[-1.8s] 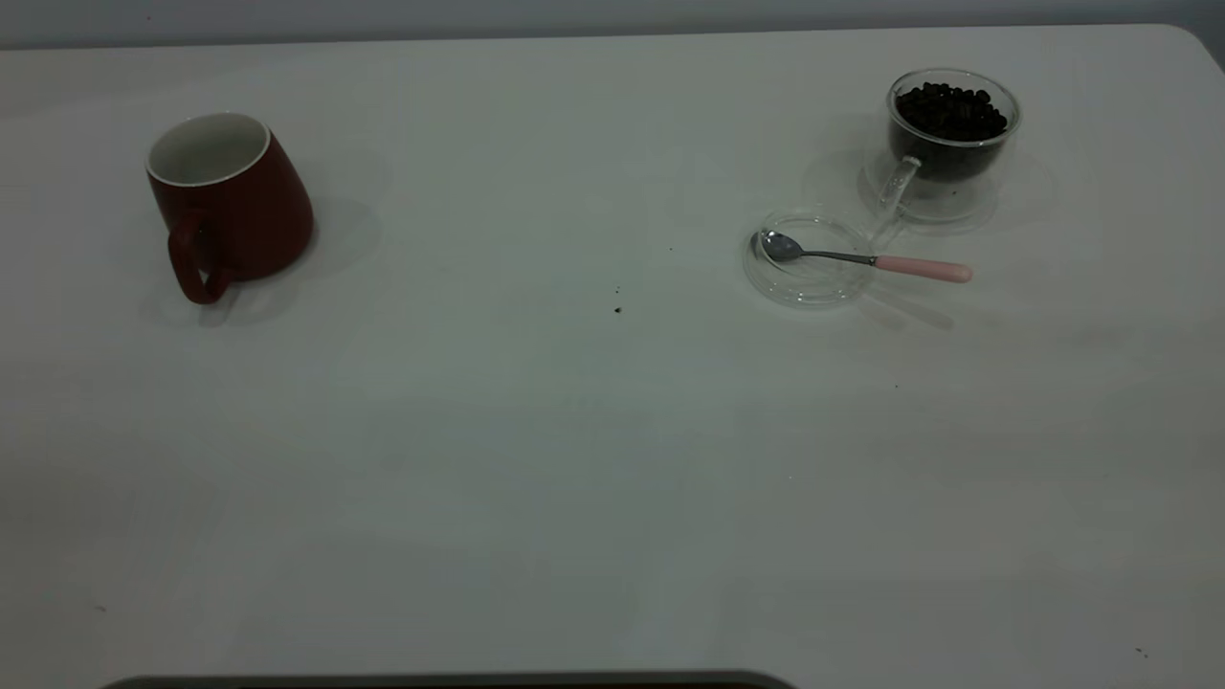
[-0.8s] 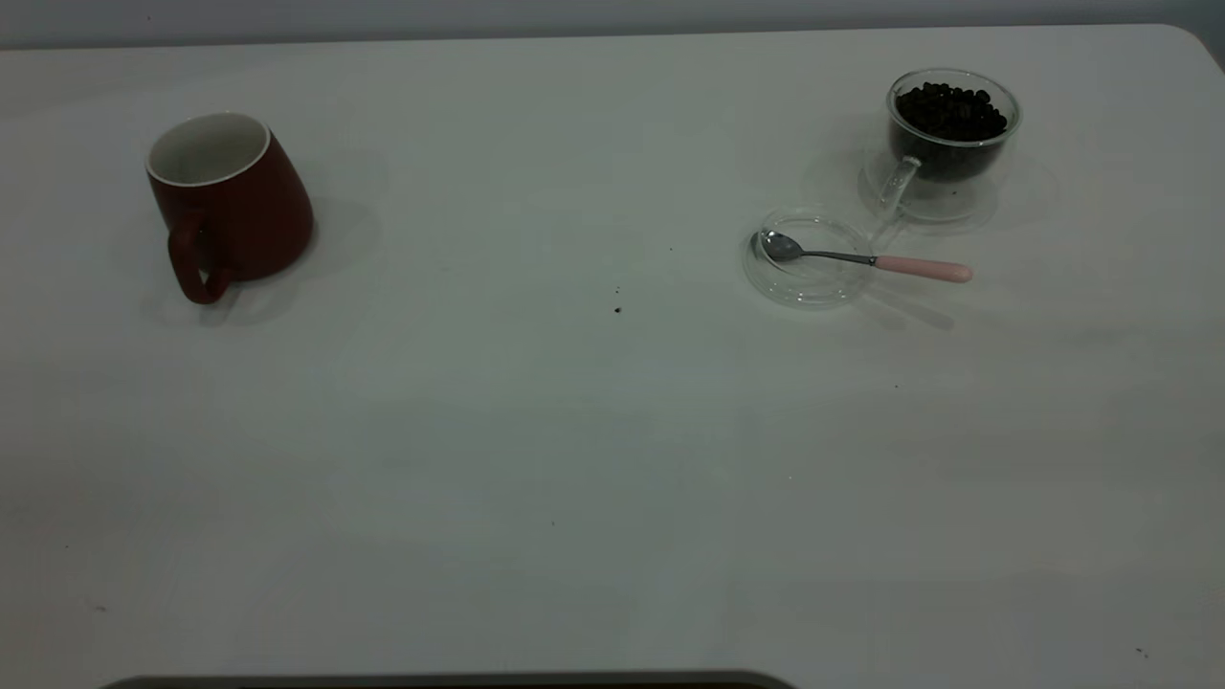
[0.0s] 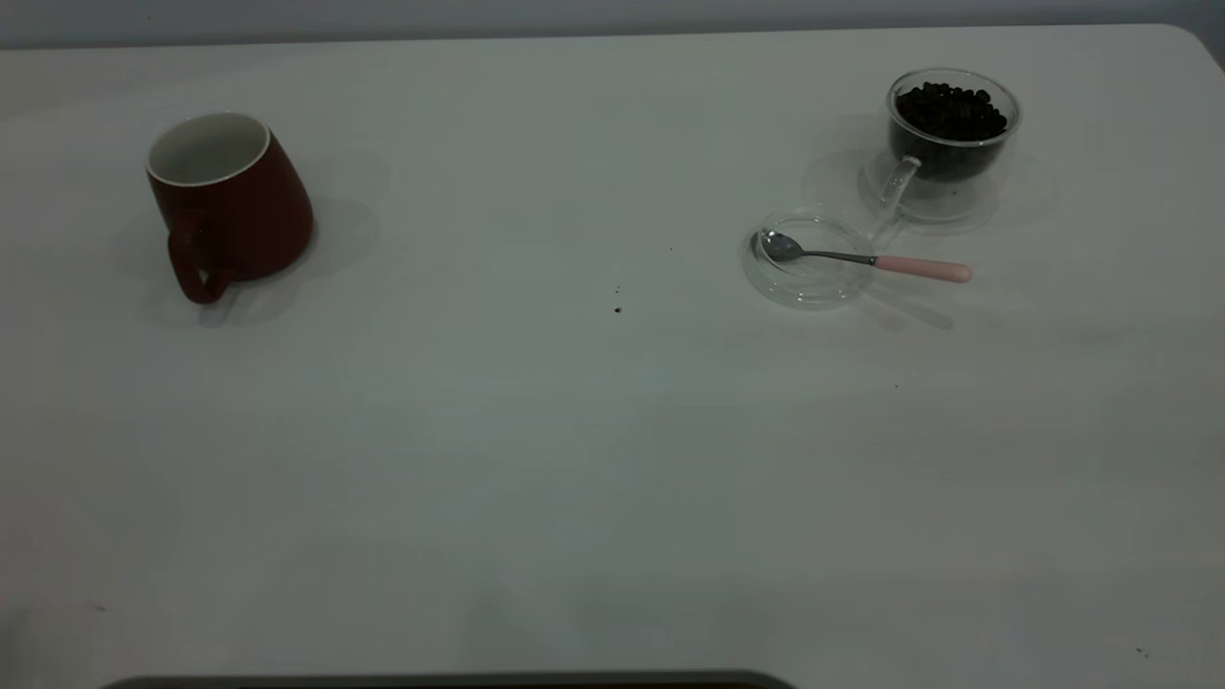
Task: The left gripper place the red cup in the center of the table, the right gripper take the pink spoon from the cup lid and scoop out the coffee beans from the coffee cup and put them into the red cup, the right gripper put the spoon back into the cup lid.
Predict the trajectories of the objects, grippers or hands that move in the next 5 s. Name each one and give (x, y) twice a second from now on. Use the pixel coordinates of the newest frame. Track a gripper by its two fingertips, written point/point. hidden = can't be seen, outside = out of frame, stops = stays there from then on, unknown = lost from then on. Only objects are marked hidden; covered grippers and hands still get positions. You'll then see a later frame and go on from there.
red cup: (230, 203) (230, 203) (232, 203) (260, 204) (288, 205) (478, 218) (562, 223) (570, 221) stops
robot's left gripper: outside outside outside (77, 83)/(68, 149) (184, 134)/(170, 198) (403, 148)/(392, 217) (463, 133)/(480, 203) outside outside outside outside

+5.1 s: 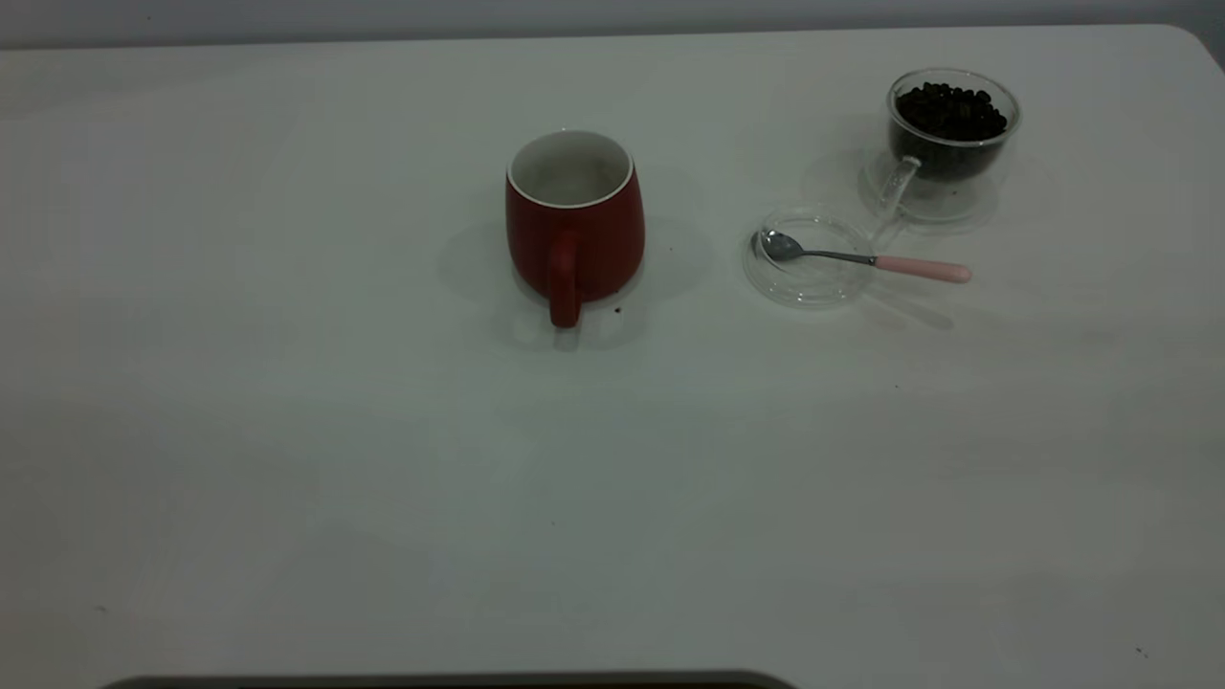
robot's right gripper: outside outside outside outside outside outside outside outside (1054, 88)/(1129, 169) (984, 205)/(1039, 286) (928, 249)/(976, 323)

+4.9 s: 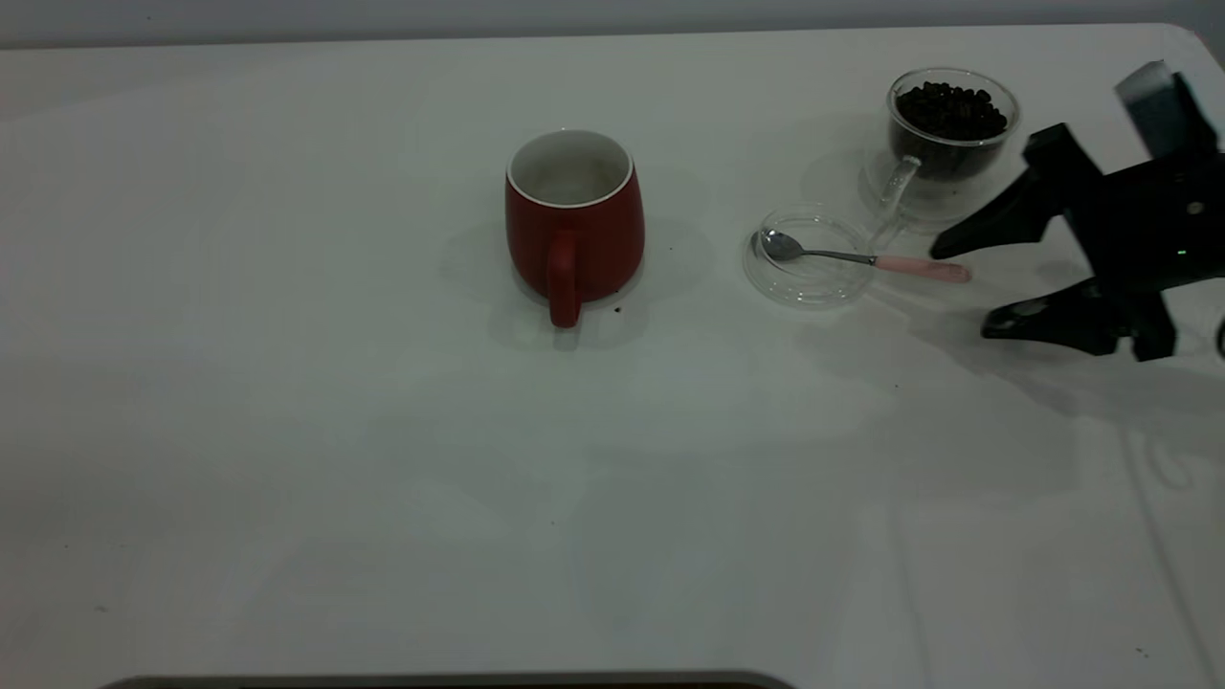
pink-handled spoon: (861, 258) (861, 258) (850, 239) (866, 184) (881, 129) (925, 98) (1003, 100) (1058, 98) (1021, 99) (1009, 102) (1022, 81)
clear glass lid: (810, 258) (810, 258) (796, 253) (792, 253) stops
spoonful of coffee beans: (938, 109) (938, 109) (938, 109) (938, 109) (938, 109) (939, 109) (943, 109) (946, 109) (934, 109) (917, 102) (919, 78)
robot's right gripper: (942, 249)/(991, 325) (895, 226)/(938, 290) (896, 210)/(924, 253) (901, 209)/(910, 223) (935, 170)/(943, 180) (1084, 2)/(1094, 13) (1158, 40)/(1168, 50) (1130, 72)/(1139, 83) (1087, 79)/(1094, 93) (1070, 97)/(1074, 112) (1091, 74)/(1093, 90)

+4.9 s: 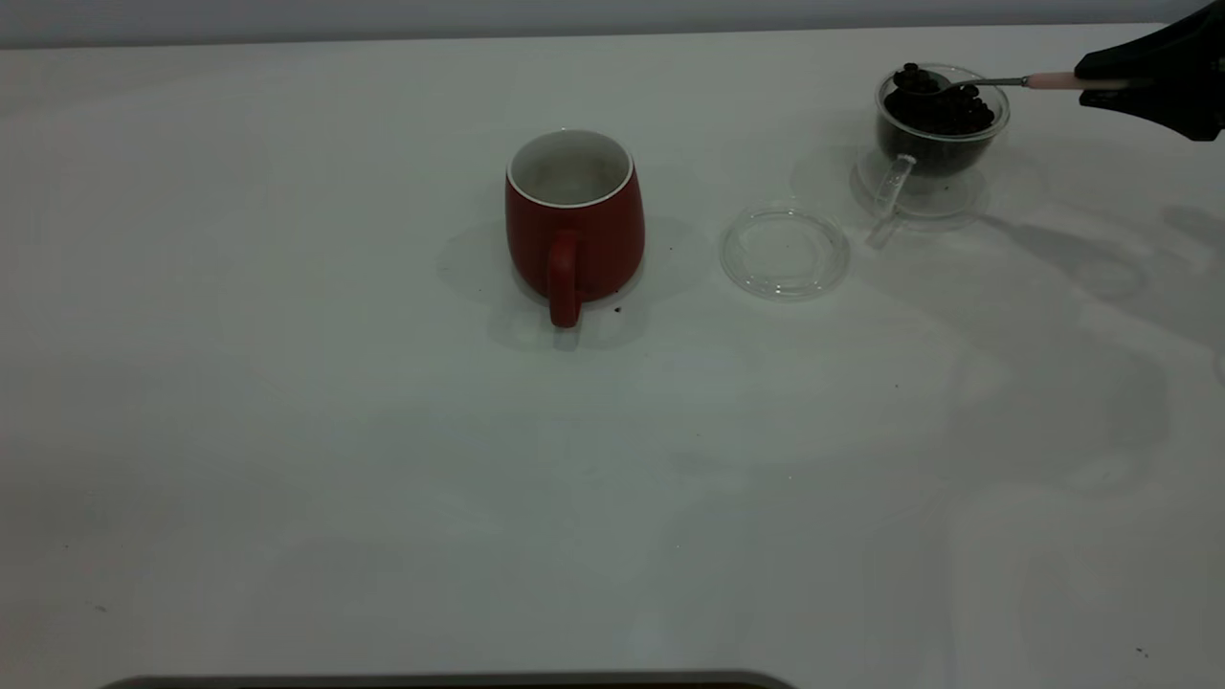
pink-handled spoon: (1020, 82) (1031, 71) (1041, 69) (1034, 45) (998, 37) (895, 46) (764, 67) (698, 106) (693, 113) (722, 82) (751, 50)
spoonful of coffee beans: (917, 80) (930, 67) (938, 63) (928, 37) (891, 27) (787, 40) (655, 67) (592, 112) (576, 138) hidden hidden
robot's right gripper: (1087, 76)/(1089, 92) (1108, 67)/(1109, 84) (1121, 65)/(1122, 82) (1118, 52)/(1118, 69) (1104, 35)/(1104, 52) (979, 45)/(980, 61) (845, 56)/(847, 73) (770, 90)/(775, 105) (759, 126)/(766, 140) (750, 115)/(758, 124) (758, 100)/(766, 106)

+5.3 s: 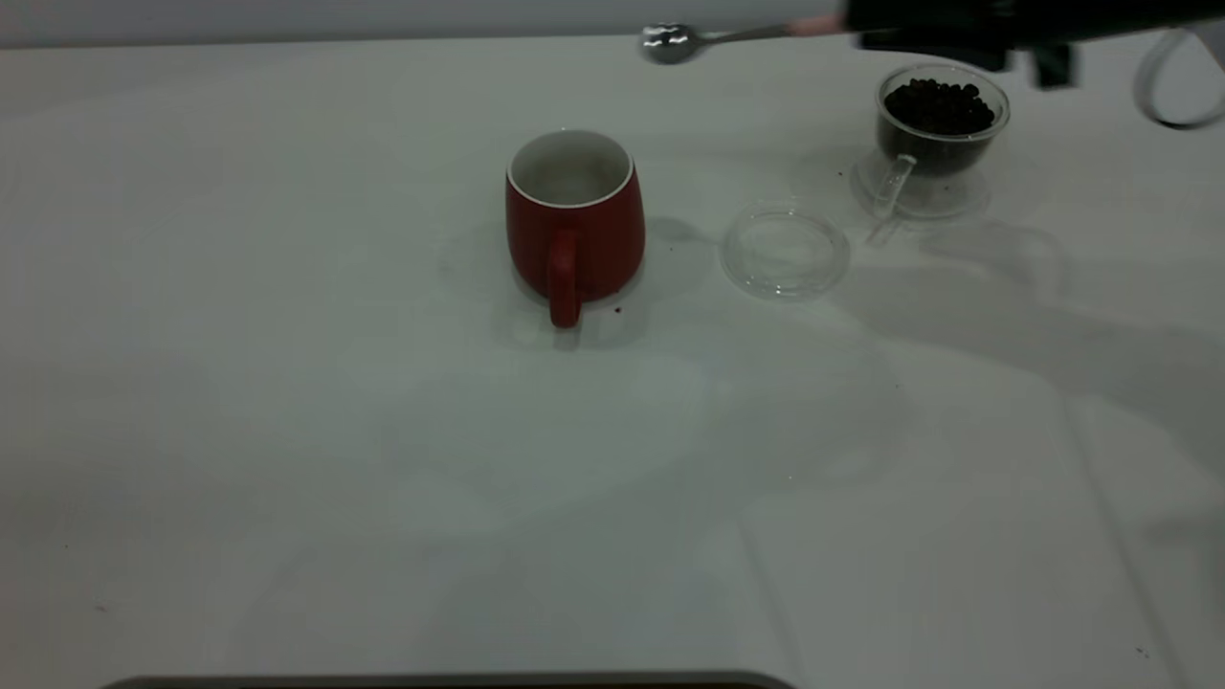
pink-handled spoon: (768, 33) (879, 169) (878, 225) (865, 232) (851, 241) (844, 245) stops
robot's right gripper: (856, 18)/(863, 30) (983, 171)/(989, 186) (948, 225)/(952, 238) (938, 218)/(942, 230) (918, 244)/(922, 255) (909, 214)/(925, 252) (907, 208)/(927, 257) (975, 219)/(999, 270) (1177, 100)/outside outside outside

